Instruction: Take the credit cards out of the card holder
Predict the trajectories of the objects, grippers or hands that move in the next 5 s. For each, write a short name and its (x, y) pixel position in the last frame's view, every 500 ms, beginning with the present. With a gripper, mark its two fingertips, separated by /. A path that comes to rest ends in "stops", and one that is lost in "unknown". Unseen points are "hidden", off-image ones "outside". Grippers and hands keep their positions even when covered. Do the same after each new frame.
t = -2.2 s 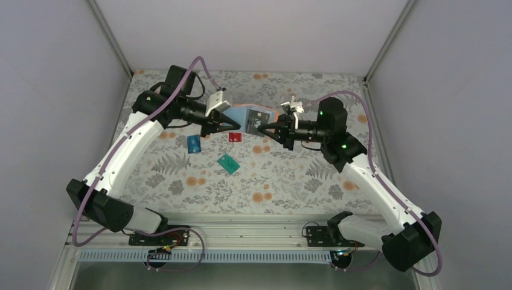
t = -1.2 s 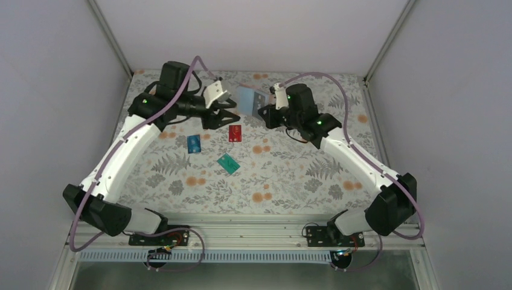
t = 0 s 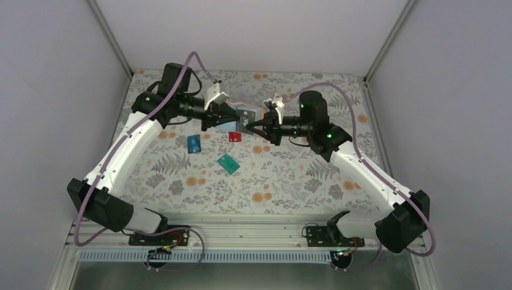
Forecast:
blue and orange card holder: (242, 118) (242, 122) (242, 126) (242, 127) (246, 126) stops
black credit card: (246, 121) (246, 125) (245, 130) (245, 131) (249, 129) stops
robot's left gripper: (239, 117)/(239, 118) (238, 121)/(238, 122) (237, 126)/(237, 127) (236, 127)/(236, 128) (236, 127)/(236, 128) (239, 122)/(239, 128) (242, 125)/(241, 128) (241, 127)/(241, 128) (239, 126)/(239, 127) (239, 124)/(238, 128) (243, 128)/(243, 130)
robot's right gripper: (246, 126)/(247, 124) (253, 126)/(254, 123) (253, 130)/(253, 128) (254, 130)/(255, 128) (258, 130)/(258, 128) stops

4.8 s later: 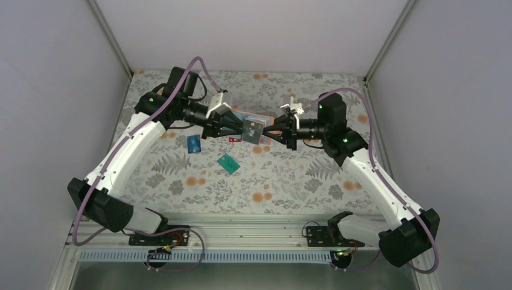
blue and orange card holder: (250, 127) (250, 125) (251, 124) (252, 123) (254, 124) (261, 116) (271, 105) (271, 106) (270, 108) (268, 112) (262, 117)
black credit card: (252, 131) (251, 131) (250, 131) (249, 131) (251, 128) (230, 116) (217, 143) (212, 130) stops
white card with red circle: (259, 129) (260, 129) (260, 128) (261, 128) (264, 127) (270, 118) (280, 108) (279, 109) (277, 111) (275, 114) (270, 120)
robot's left gripper: (242, 125)/(242, 131) (243, 128)/(243, 129) (237, 122)/(237, 123) (240, 120)/(240, 128) (245, 126)/(245, 128) (223, 114)/(223, 115) (211, 145)/(212, 145) (206, 126)/(207, 126) (210, 131)/(210, 130) (202, 121)/(211, 121) (230, 105)/(232, 127)
robot's right gripper: (261, 130)/(261, 129) (261, 131)/(261, 129) (263, 129)/(263, 127) (264, 130)/(264, 128) (264, 131)/(264, 129) (271, 121)/(272, 120) (284, 109)/(285, 108) (282, 111)/(283, 111) (281, 113)/(282, 112) (278, 116)/(279, 115) (266, 127)/(266, 126)

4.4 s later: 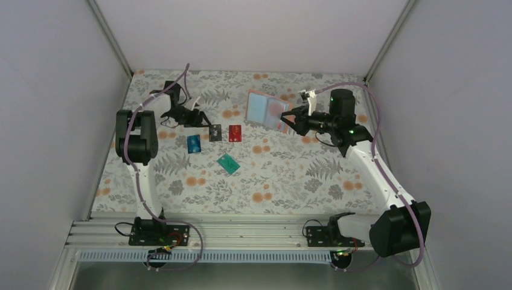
blue and orange card holder: (269, 111) (263, 117) (257, 122) (253, 124) (253, 123) (252, 123) (251, 125) (254, 123) (258, 117) stops
white card with red circle: (276, 114) (271, 119) (266, 124) (264, 126) (263, 125) (262, 124) (259, 128) (260, 126) (264, 120) (260, 121) (259, 122)
robot's left gripper: (202, 125)/(211, 125) (228, 102)/(230, 125) (241, 115)/(242, 131) (248, 125)/(248, 126) (248, 121)/(248, 129) (249, 113)/(252, 125) (247, 120)/(247, 121) (241, 112)/(244, 120) (226, 86)/(234, 98) (251, 115)/(254, 122) (251, 119)/(252, 129)
robot's right gripper: (279, 115)/(280, 115) (268, 125)/(268, 124) (264, 130)/(265, 129) (256, 124)/(262, 115) (254, 115)/(255, 114) (253, 116)/(254, 116) (261, 124)/(265, 117) (265, 125)/(266, 123) (275, 112)/(276, 112) (263, 117)/(263, 116) (263, 118)/(264, 117)

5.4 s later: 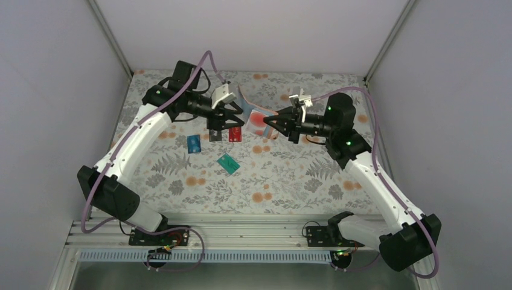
robot's left gripper: (243, 113)/(244, 124) (248, 123)/(248, 126) (240, 112)/(241, 123) (251, 122)/(251, 133) (250, 116)/(251, 126) (252, 120)/(252, 123) (249, 120)/(249, 121) (248, 120)/(248, 124) (252, 125)/(252, 126) stops

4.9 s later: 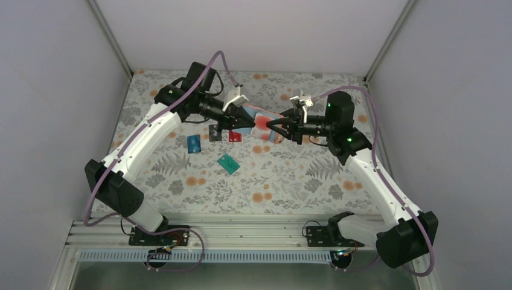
white card with red circle: (262, 126) (257, 123) (256, 125) (256, 126) (256, 125) (256, 127) (256, 128) (254, 127) (248, 125) (243, 123) (228, 130)
robot's left gripper: (254, 123)/(254, 124) (249, 120)/(249, 121) (247, 123)/(247, 124) (246, 122)/(246, 124) (246, 119)/(246, 124) (250, 125)/(250, 126) (247, 123)/(247, 125) (249, 125)/(249, 126) (245, 122)/(245, 123) (235, 120)/(235, 121) (196, 98)/(197, 98)

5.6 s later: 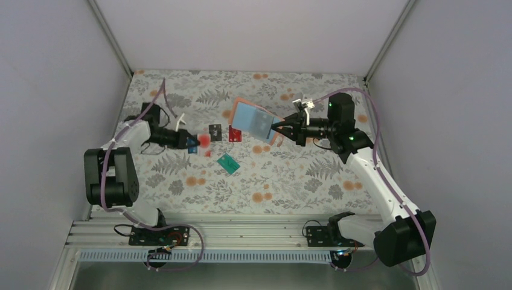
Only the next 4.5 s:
blue and orange card holder: (255, 121) (256, 118) (257, 117) (255, 120) (252, 125) (251, 128) (249, 127) (246, 119) (245, 115) (251, 110)
white card with red circle: (205, 145) (208, 160) (209, 167) stops
robot's left gripper: (199, 143)/(199, 143) (204, 162)/(204, 162) (199, 167)/(206, 164) (200, 117)/(209, 127) (229, 114)/(232, 133) (243, 125)/(243, 126) (244, 126)/(244, 127) (242, 110)/(248, 130) (237, 100)/(251, 120) (183, 81)/(206, 94)
robot's right gripper: (273, 126)/(273, 125) (273, 124)/(273, 123) (272, 122)/(272, 121) (272, 124)/(272, 123) (268, 130)/(268, 129) (266, 132)/(266, 130) (254, 130)/(256, 124) (248, 119)/(249, 118) (247, 112)/(248, 112) (253, 110)/(255, 110)

